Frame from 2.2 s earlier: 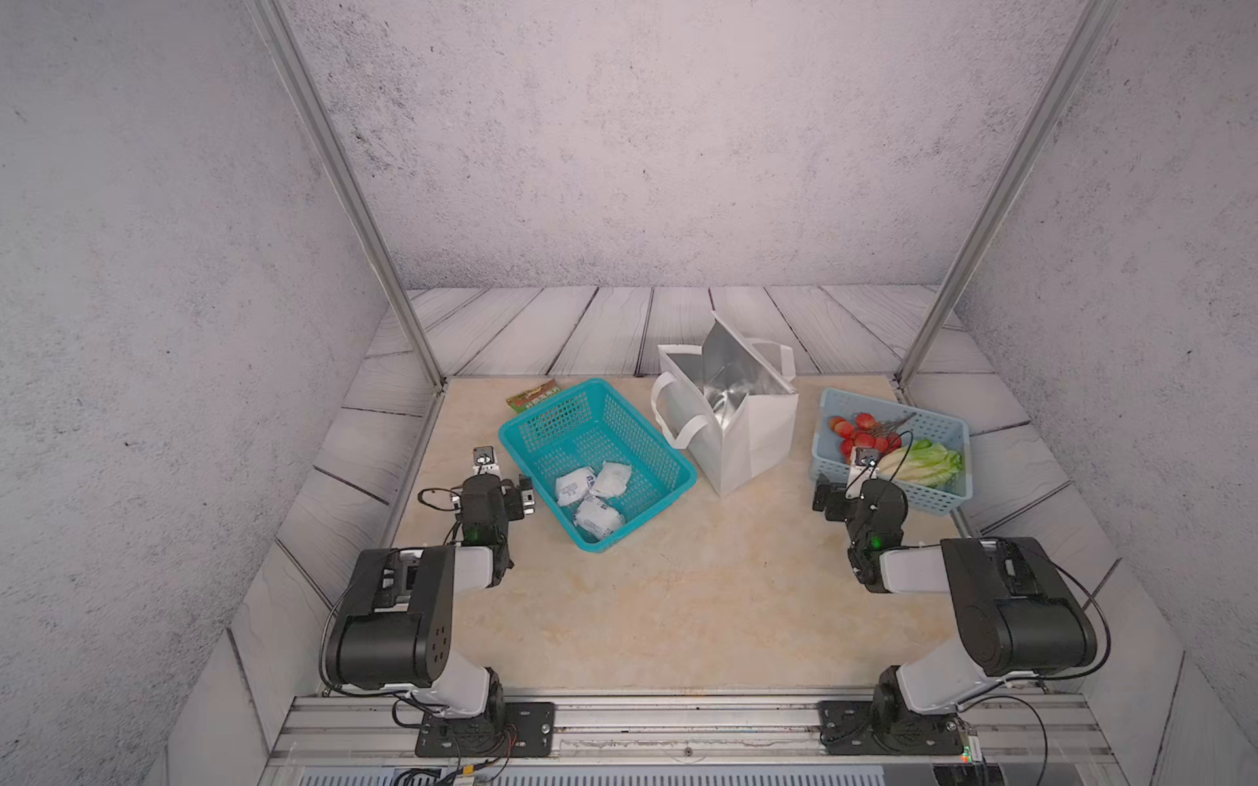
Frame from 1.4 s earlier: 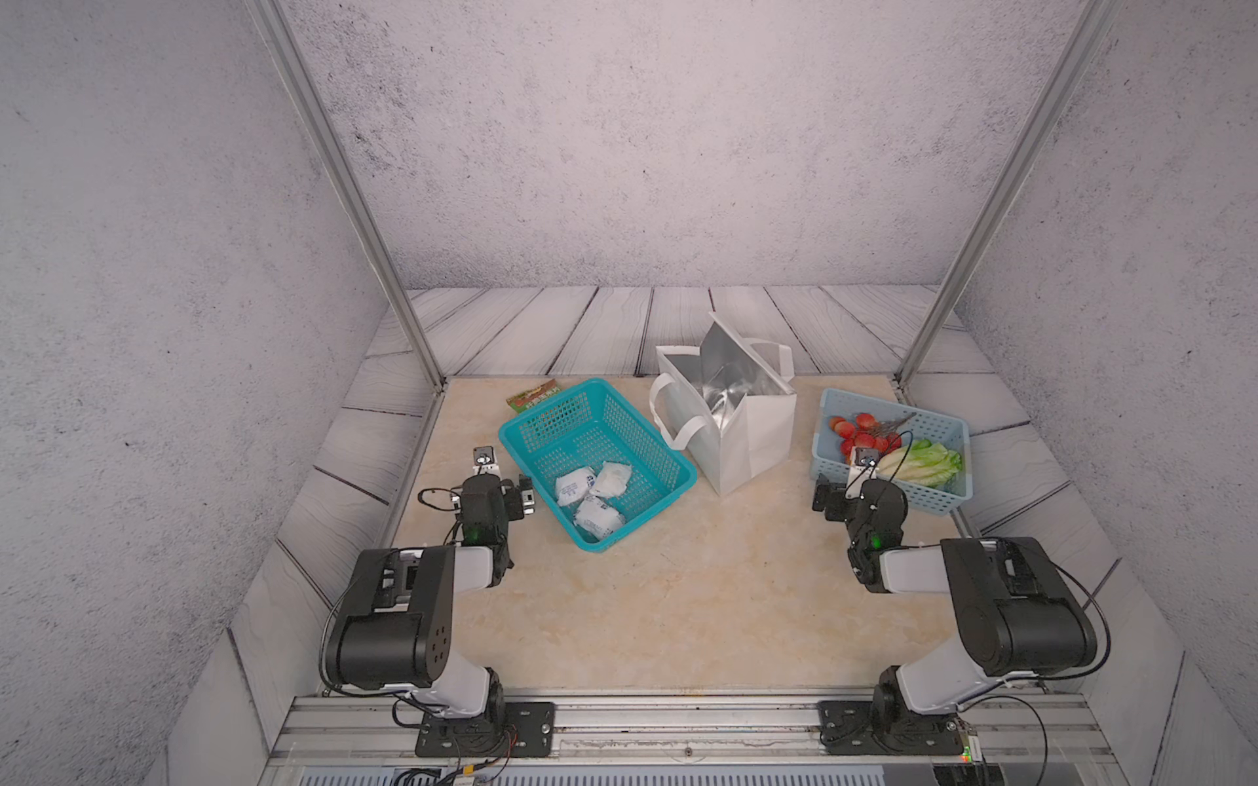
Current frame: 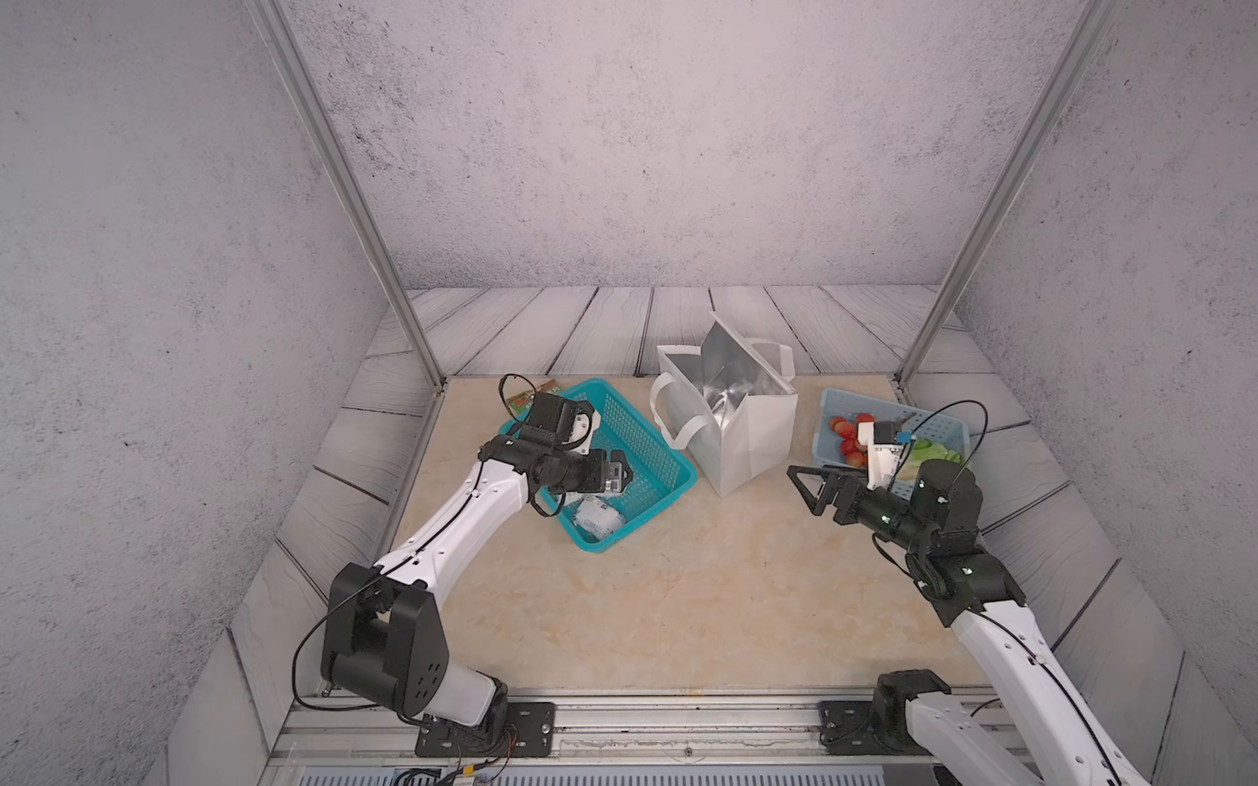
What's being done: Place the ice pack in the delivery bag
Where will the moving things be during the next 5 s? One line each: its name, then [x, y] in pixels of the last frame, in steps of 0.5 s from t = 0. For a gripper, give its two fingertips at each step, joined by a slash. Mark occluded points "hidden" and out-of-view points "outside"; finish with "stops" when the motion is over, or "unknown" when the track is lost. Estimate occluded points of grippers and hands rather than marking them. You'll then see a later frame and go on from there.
white insulated delivery bag: [729, 409] [729, 409] [732, 409] [741, 425] [755, 453] [767, 466] [773, 466] [774, 463] [779, 463] [789, 461] [805, 464]
robot's left gripper: [587, 479]/[632, 477] [633, 438]/[665, 412] [677, 408]/[719, 391] [695, 403]/[700, 403] [718, 415]/[720, 415] [735, 448]/[736, 448] [741, 436]/[742, 436] [742, 436]/[743, 436] [740, 436]/[741, 436] [747, 442]/[749, 442] [739, 434]/[768, 436]
robot's right gripper: [791, 469]/[823, 469] [793, 460]/[831, 459] [800, 460]/[840, 461] [808, 459]/[846, 468] [835, 459]/[868, 472] [829, 454]/[875, 478] [824, 446]/[877, 469] [806, 446]/[851, 471] [822, 474]/[848, 487] [837, 481]/[838, 481] [863, 477]/[864, 477]

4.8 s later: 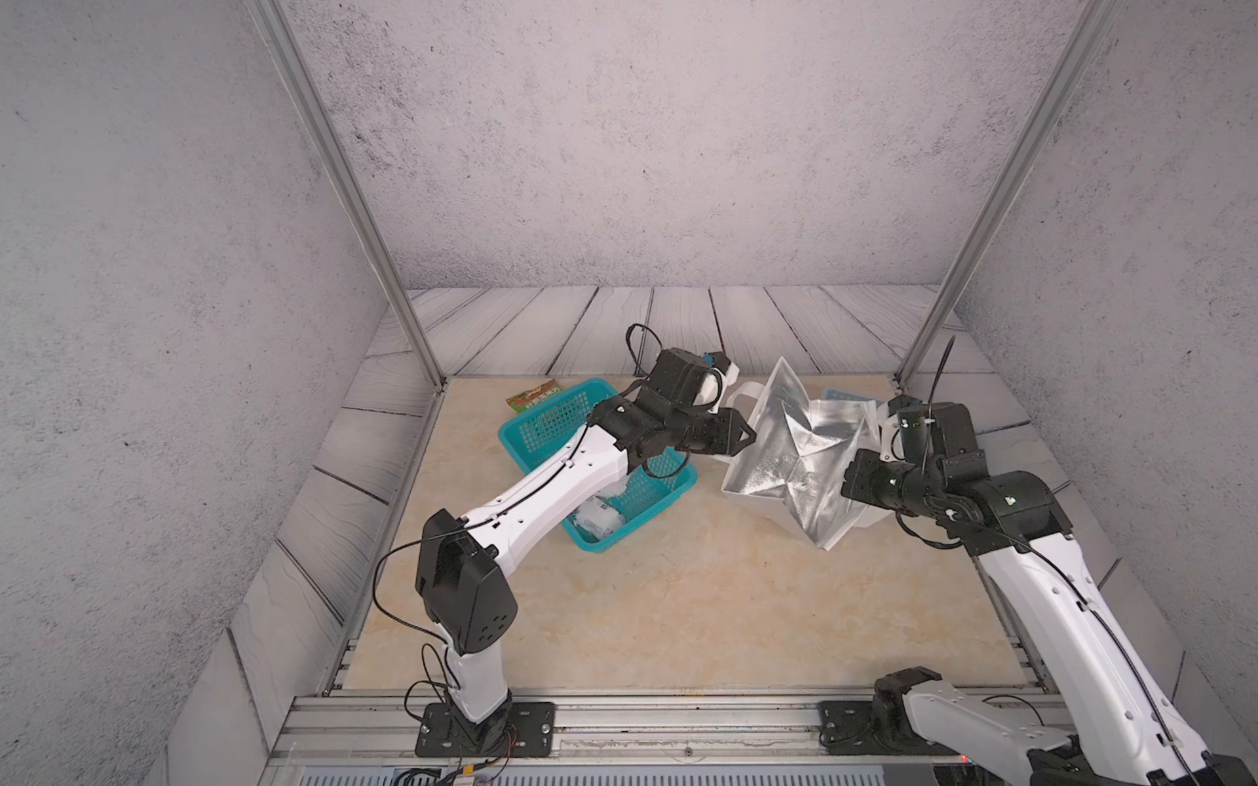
white ice pack: [611, 479] [611, 479] [611, 479] [611, 479] [611, 481] [613, 478] [662, 476] [779, 490] hidden [781, 490] [785, 490]
robot's left gripper: [745, 437]/[756, 438] [660, 406]/[704, 418] [563, 485]/[607, 477] [579, 475]/[618, 476] [595, 474]/[627, 482] [603, 479]/[629, 486] [638, 431]/[667, 430] [771, 466]/[802, 480] [740, 474]/[776, 496] [647, 424]/[694, 444] [555, 487]/[596, 493]
robot's right gripper: [849, 473]/[850, 473] [876, 468]/[877, 468] [855, 465]/[856, 465] [845, 468]/[846, 468] stops

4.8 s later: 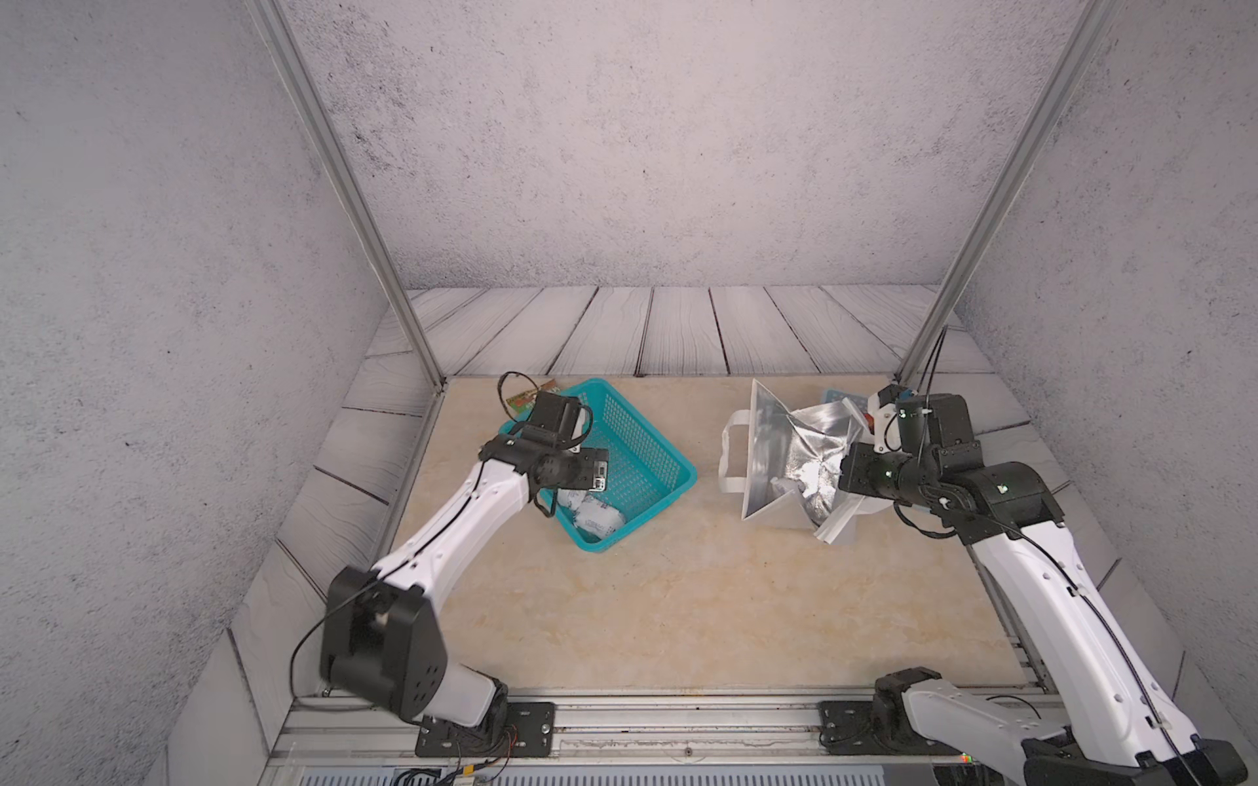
white ice pack: [574, 493] [574, 494] [574, 495] [585, 489] [643, 460] [708, 458] [762, 465] [777, 474] [768, 483] stops
robot's left gripper: [563, 470]/[606, 472] [555, 463]/[592, 471] [562, 485]/[588, 492] [567, 483]/[595, 488] [625, 448]/[652, 446] [715, 452]/[742, 460] [755, 457]/[784, 468] [761, 450]/[792, 462] [762, 440]/[802, 457] [679, 437]/[718, 454] [567, 503]/[602, 503]

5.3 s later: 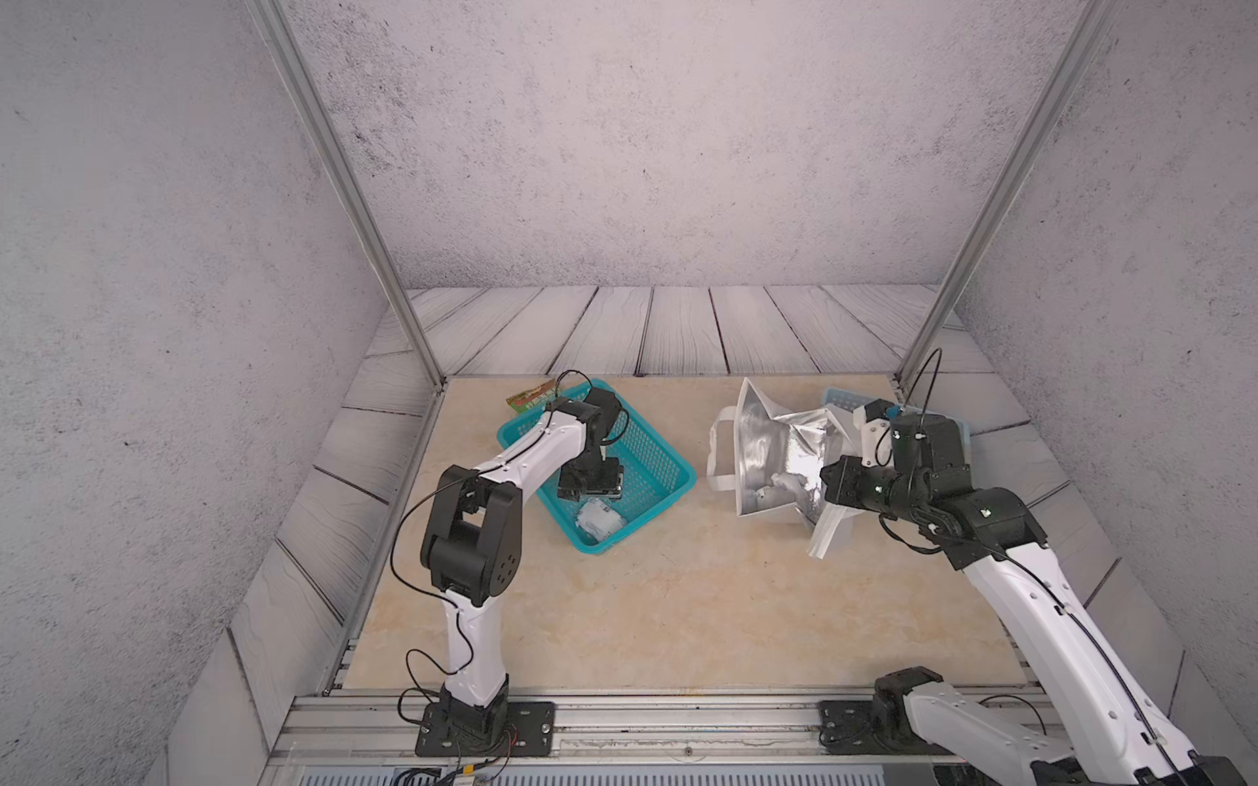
white ice pack: [600, 519] [600, 525] [607, 536] [607, 534] [609, 536] [615, 536] [652, 496] [720, 457] [774, 495] stops
robot's left gripper: [579, 500]/[614, 501] [581, 518]/[615, 522] [606, 516]/[615, 518] [589, 491]/[633, 495] [589, 522]/[625, 510] [599, 546]/[624, 529] [607, 497]/[634, 481] [749, 452]/[782, 450] [751, 450]/[808, 462] [628, 435]/[685, 448] [697, 481]/[723, 484]

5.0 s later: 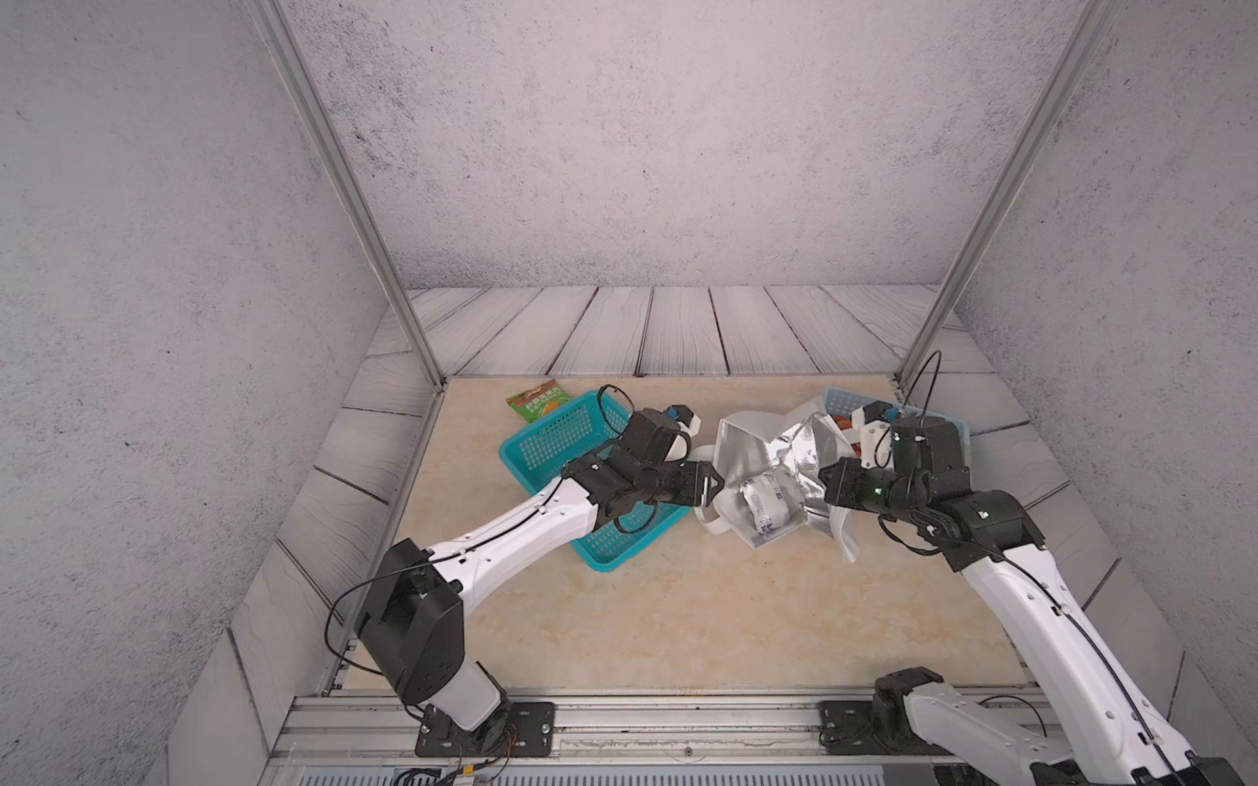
white insulated delivery bag: [780, 474] [775, 477] [767, 490] [758, 507] [749, 523] [743, 501] [741, 501] [742, 501] [747, 502] [747, 515] [736, 532]
white ice pack: [765, 511] [748, 516] hidden hidden hidden [717, 531] [717, 531] [717, 531] hidden hidden hidden
white ice pack: [769, 495] [752, 497] hidden hidden hidden [725, 517] [725, 517] [726, 517] [729, 519] hidden hidden
teal plastic basket: [603, 477] [603, 477] [597, 474] [590, 470] [582, 466] stops
robot's left gripper: [697, 481]/[723, 484] [735, 481]/[736, 480] [750, 462]/[750, 461] [779, 465]/[780, 464] [759, 526]/[760, 526] [668, 480]/[688, 468] [635, 459]/[655, 496] [688, 426]/[692, 465] [723, 442]/[719, 470] [709, 468]/[708, 469] [663, 532]/[664, 534]
robot's right gripper: [821, 473]/[821, 473] [825, 469]/[826, 469] [788, 478]/[789, 478] [814, 477]/[814, 477] [780, 499]/[785, 499] [826, 510]/[872, 489] [798, 579]/[829, 543] [776, 554]/[797, 529] [786, 537]/[788, 534] [808, 527]/[809, 527] [813, 516]/[813, 516]

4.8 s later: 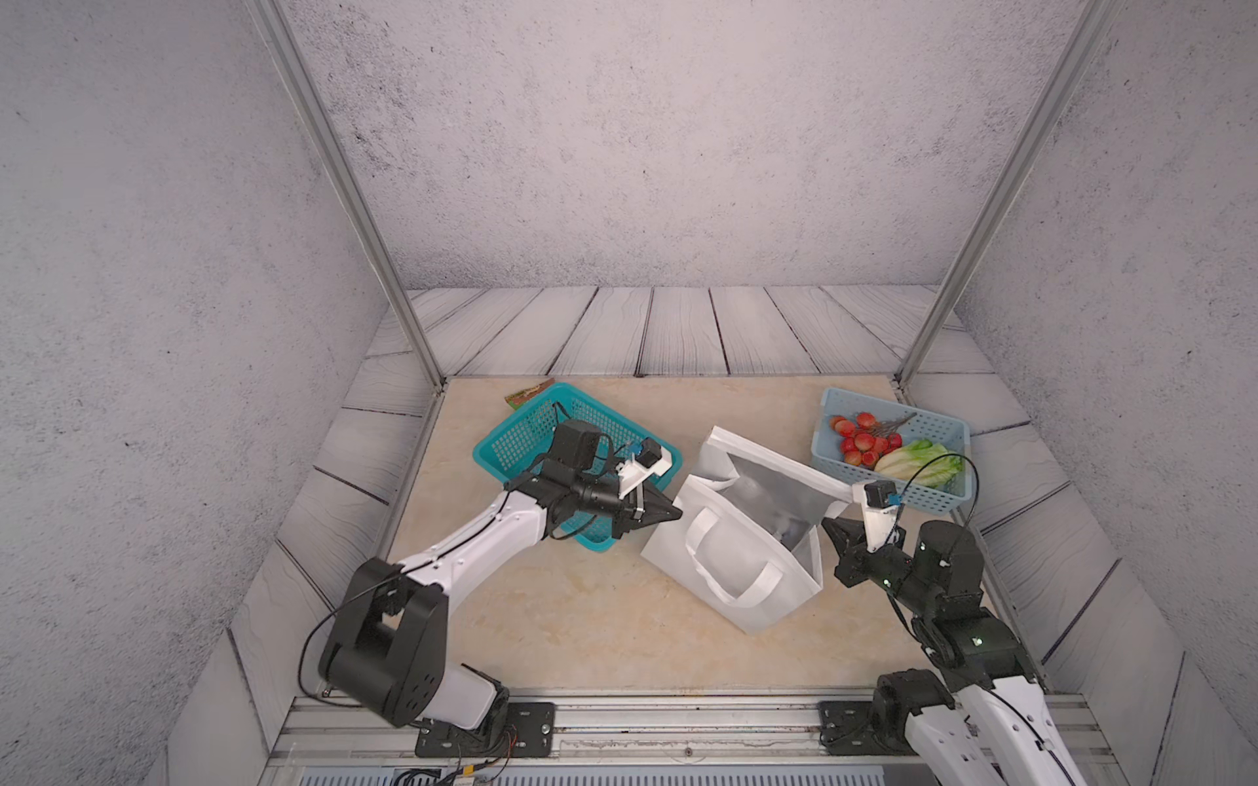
robot's left gripper: [680, 512]/[680, 513] [624, 514]/[643, 547] [642, 427]/[659, 489] [769, 426]/[763, 478] [783, 472]/[782, 477] [765, 457]/[766, 458] [732, 442]/[733, 443] stops
robot's right gripper: [824, 520]/[824, 520] [792, 508]/[800, 502] [803, 508]/[832, 488] [830, 516]/[863, 499] [832, 522]/[859, 506] [825, 493]/[842, 482] [789, 465]/[800, 451] [776, 450]/[786, 437] [769, 443]/[777, 433] stops

